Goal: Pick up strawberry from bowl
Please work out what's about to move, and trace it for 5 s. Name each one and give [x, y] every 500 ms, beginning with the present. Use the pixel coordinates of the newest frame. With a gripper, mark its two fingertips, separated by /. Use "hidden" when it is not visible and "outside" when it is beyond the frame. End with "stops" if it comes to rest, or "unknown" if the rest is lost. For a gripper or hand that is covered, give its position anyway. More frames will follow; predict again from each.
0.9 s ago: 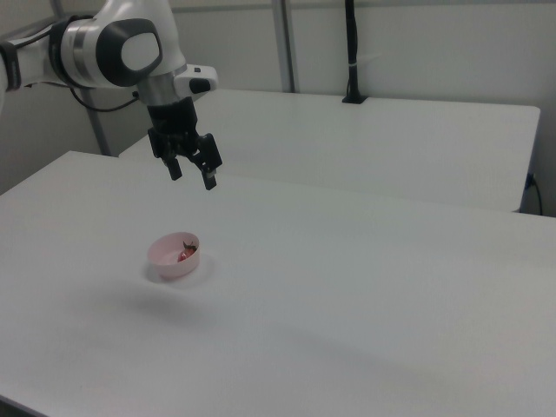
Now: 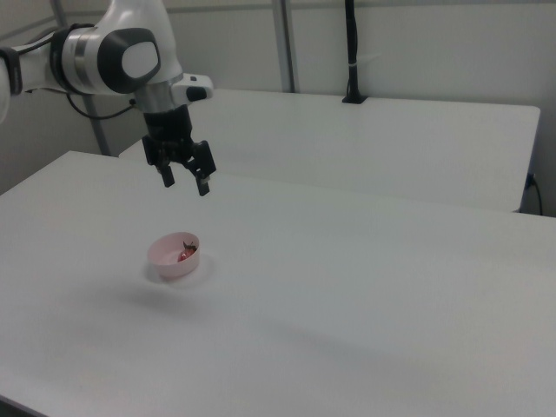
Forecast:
gripper: [207, 194]/[174, 186] [178, 216]/[150, 208] [177, 243]/[156, 236] [184, 255]/[165, 249] [187, 257]/[168, 252] [185, 261]/[175, 259] [187, 255]/[178, 253] [191, 245]/[169, 239] [196, 247]/[168, 242] [195, 258]/[170, 253] [195, 263]/[172, 258]

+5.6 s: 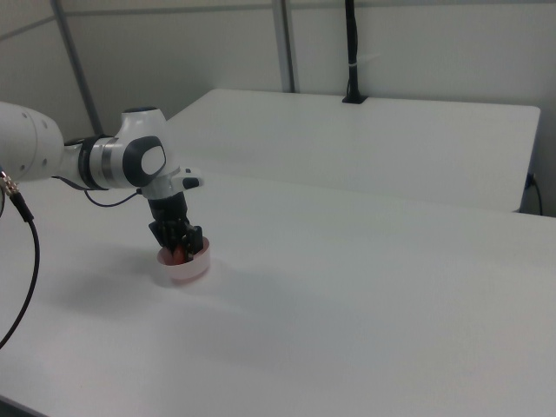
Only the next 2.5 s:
red strawberry: [179, 255] [184, 231] [215, 241] [263, 274] [278, 285] [275, 284]
gripper: [191, 266]/[180, 263] [192, 247]/[182, 245] [245, 248]/[233, 245] [289, 281]/[273, 277] [292, 244]/[259, 237] [223, 194]/[187, 187]

